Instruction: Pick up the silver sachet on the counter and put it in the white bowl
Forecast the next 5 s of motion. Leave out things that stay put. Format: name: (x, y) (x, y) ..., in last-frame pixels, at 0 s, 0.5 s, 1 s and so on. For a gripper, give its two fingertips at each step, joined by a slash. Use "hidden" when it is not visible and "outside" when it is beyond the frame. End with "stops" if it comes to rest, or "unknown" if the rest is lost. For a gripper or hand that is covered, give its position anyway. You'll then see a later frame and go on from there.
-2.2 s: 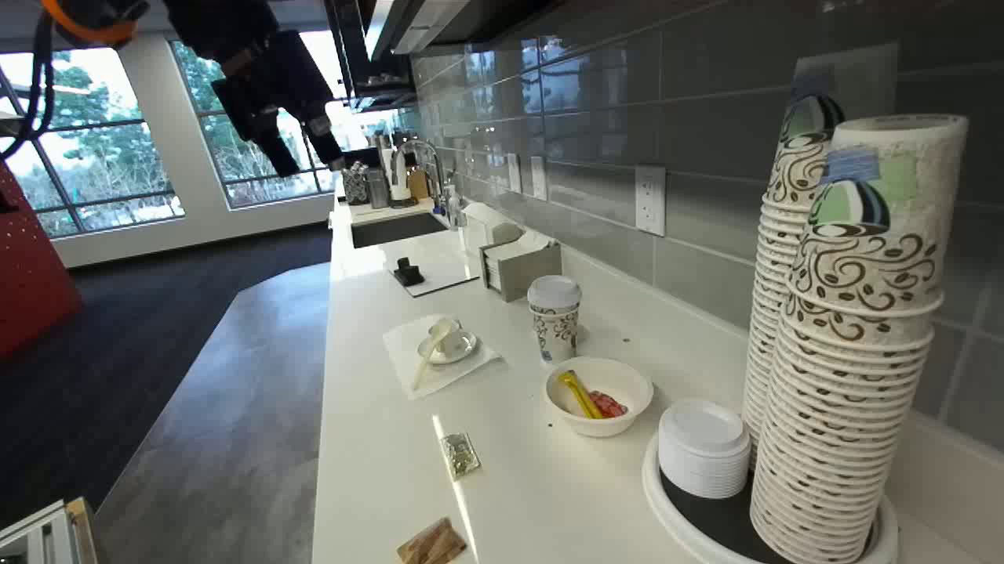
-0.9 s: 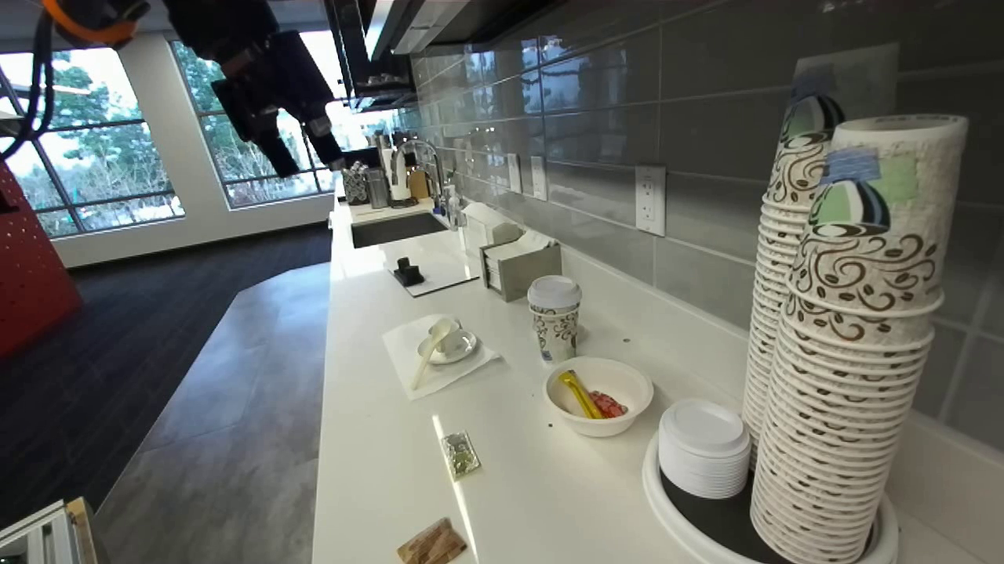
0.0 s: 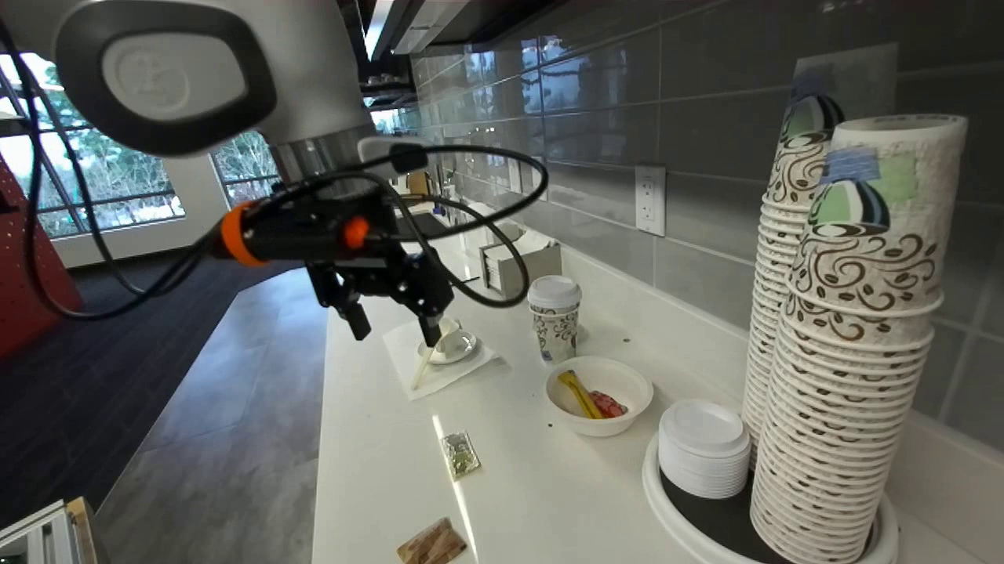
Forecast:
gripper: (434, 342)/(369, 337) (454, 381)/(393, 369) (456, 390)/(394, 379) (463, 425)/(400, 416) (486, 445)/(422, 436) (495, 471)/(433, 457) (494, 479)/(455, 467) (484, 480)/(457, 471) (489, 475)/(449, 464) (504, 472)/(443, 462) (500, 469)/(439, 471)

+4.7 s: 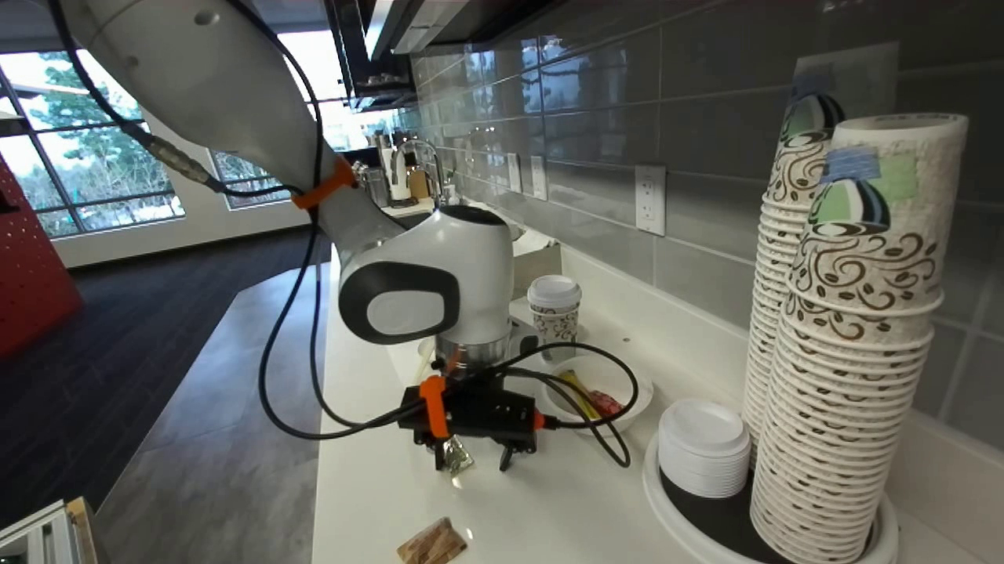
silver sachet: (455, 454) (453, 456) (452, 454) (450, 453) (449, 445) (469, 389) (515, 354) (542, 366) (570, 378) (591, 385) (595, 385)
gripper: (503, 472)/(443, 467) (497, 467)/(439, 472) (482, 466)/(439, 472) (453, 467)/(445, 468) (451, 450)/(450, 451) (470, 395)/(470, 395) (518, 362)/(517, 361) (563, 370)/(563, 370) (583, 389)/(583, 389) (592, 389)/(583, 383) (593, 383)/(565, 366)

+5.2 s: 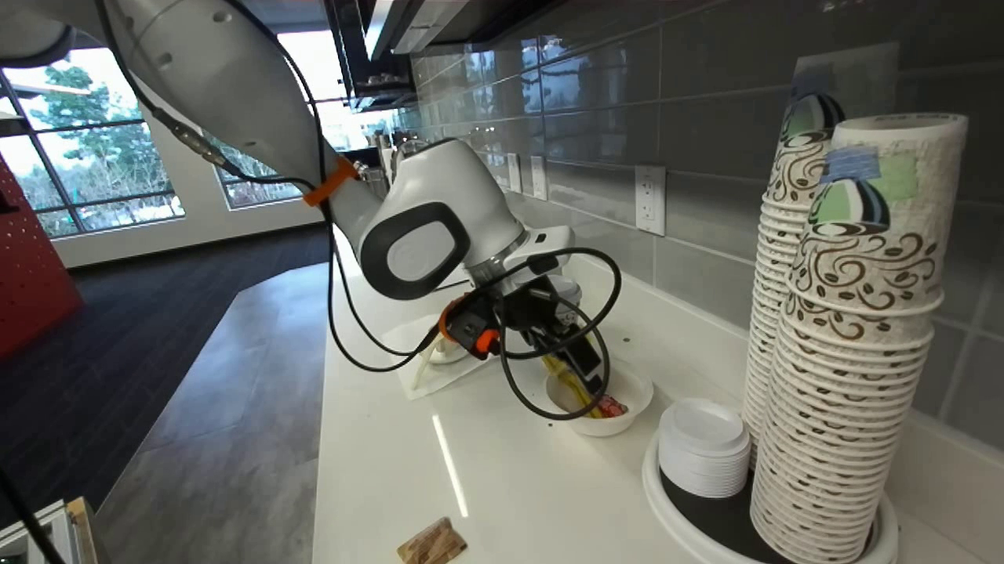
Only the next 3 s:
gripper: (594, 386)/(559, 367) (594, 387)/(558, 365) (586, 380)/(550, 347) (594, 383)/(558, 344) (577, 387)/(540, 346) (539, 381)/(500, 347) (482, 387)/(446, 353)

